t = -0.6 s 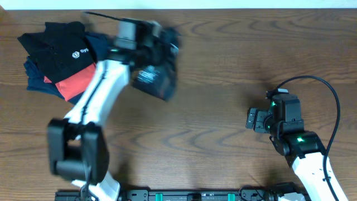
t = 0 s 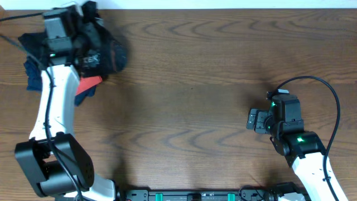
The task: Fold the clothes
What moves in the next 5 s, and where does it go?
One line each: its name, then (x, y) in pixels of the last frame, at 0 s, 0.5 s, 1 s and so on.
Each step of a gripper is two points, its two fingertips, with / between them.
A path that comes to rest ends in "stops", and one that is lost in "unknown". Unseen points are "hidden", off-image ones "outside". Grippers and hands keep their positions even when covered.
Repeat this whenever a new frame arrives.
black printed jersey: (96, 47) (85, 49) (74, 51) (67, 51) stops
robot's left gripper: (85, 30)/(87, 29) (18, 46)/(41, 31) (24, 41)/(48, 28) (120, 64)/(144, 62) (112, 89)/(140, 90) (115, 102)/(145, 110) stops
robot's right gripper: (250, 112)/(276, 116) (250, 112)/(277, 116) (248, 110)/(276, 113) (246, 89)/(273, 92) (254, 110)/(283, 113) (267, 119)/(298, 123) (265, 132)/(297, 135) (270, 136)/(301, 141) (263, 115)/(295, 114) (262, 112)/(293, 111) (261, 113)/(292, 111)

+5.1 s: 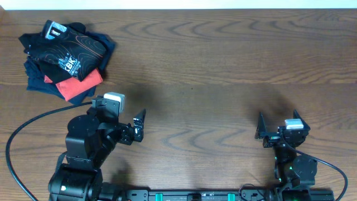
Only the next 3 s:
robot's left gripper: (115, 103)/(145, 110) (115, 103)/(145, 110) (107, 115)/(136, 119) (101, 110)/(131, 112) (96, 114)/(126, 113) stops

